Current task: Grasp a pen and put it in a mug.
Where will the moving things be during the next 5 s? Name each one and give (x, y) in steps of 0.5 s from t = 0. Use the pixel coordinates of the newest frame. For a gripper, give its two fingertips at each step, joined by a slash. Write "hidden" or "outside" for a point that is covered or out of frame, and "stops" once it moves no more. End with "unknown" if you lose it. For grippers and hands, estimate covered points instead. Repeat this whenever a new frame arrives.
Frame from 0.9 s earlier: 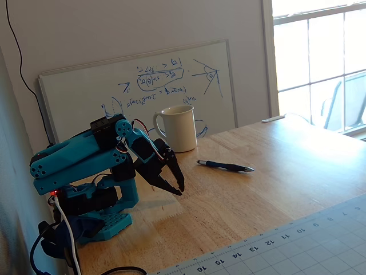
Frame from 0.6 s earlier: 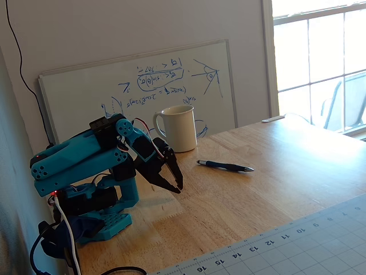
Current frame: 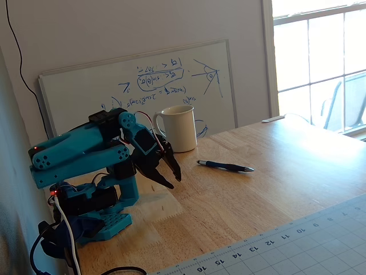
dark blue pen: (225, 166) (225, 166) (225, 166) (225, 166) (223, 167) (220, 169) (219, 168) (217, 149) (232, 109) (213, 81) (197, 71)
black robot gripper: (173, 188)/(180, 181) (182, 166)/(205, 149) (208, 160)/(228, 146) (210, 166)/(231, 158) (211, 168)/(227, 162) (213, 170)/(223, 167) (214, 170)/(219, 168) (213, 150)/(218, 147) (230, 112)/(233, 107) (213, 85)/(215, 81) (198, 76)/(200, 72)

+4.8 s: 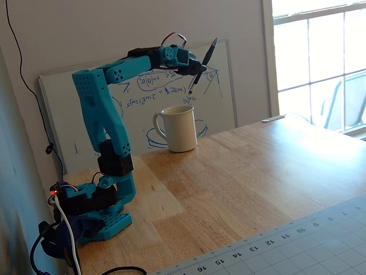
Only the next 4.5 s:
dark blue pen: (203, 66) (189, 76) (182, 91) (180, 113) (179, 121) stops
black robot gripper: (204, 71)/(206, 67) (190, 81)/(192, 77) (184, 95)/(185, 91) (185, 104)/(184, 97) (190, 98)/(185, 83) (197, 107)/(192, 91) (202, 131)/(203, 121) (191, 158)/(195, 151) (178, 180)/(184, 174) (178, 188)/(185, 183)

